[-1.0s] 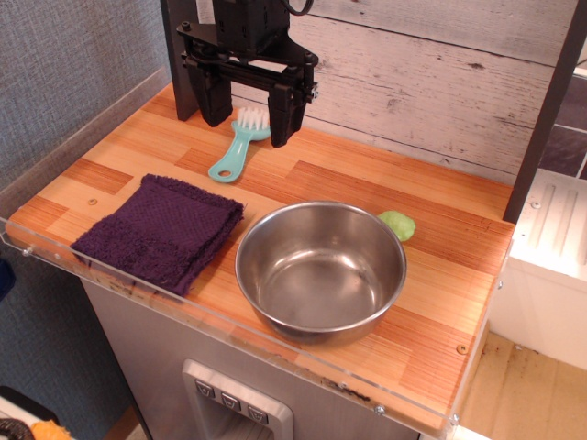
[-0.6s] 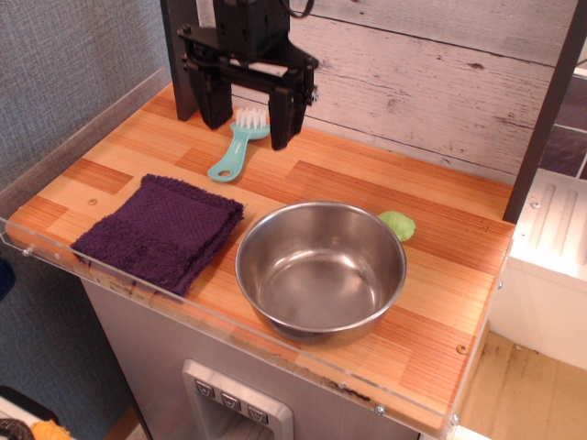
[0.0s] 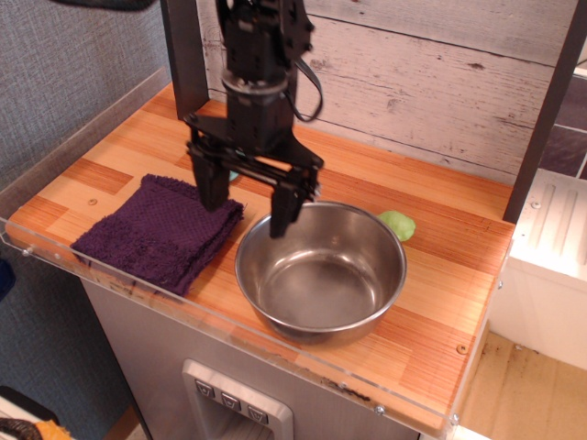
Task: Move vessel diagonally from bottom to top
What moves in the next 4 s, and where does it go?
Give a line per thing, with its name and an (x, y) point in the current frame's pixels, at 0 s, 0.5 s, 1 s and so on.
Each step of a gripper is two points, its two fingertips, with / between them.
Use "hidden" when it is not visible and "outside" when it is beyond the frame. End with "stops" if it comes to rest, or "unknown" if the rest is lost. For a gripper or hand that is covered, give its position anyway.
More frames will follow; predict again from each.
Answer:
stainless steel bowl: (321, 272) (321, 272) (340, 277) (345, 218) (327, 143) (341, 167) stops
black robot gripper: (213, 209)/(277, 236) (229, 249)/(279, 271) (258, 258)/(277, 269) (260, 207)/(276, 217) (251, 145)/(267, 153) (270, 165)/(285, 171) (261, 149)/(286, 155) (241, 101)/(296, 116) (237, 105)/(300, 126)

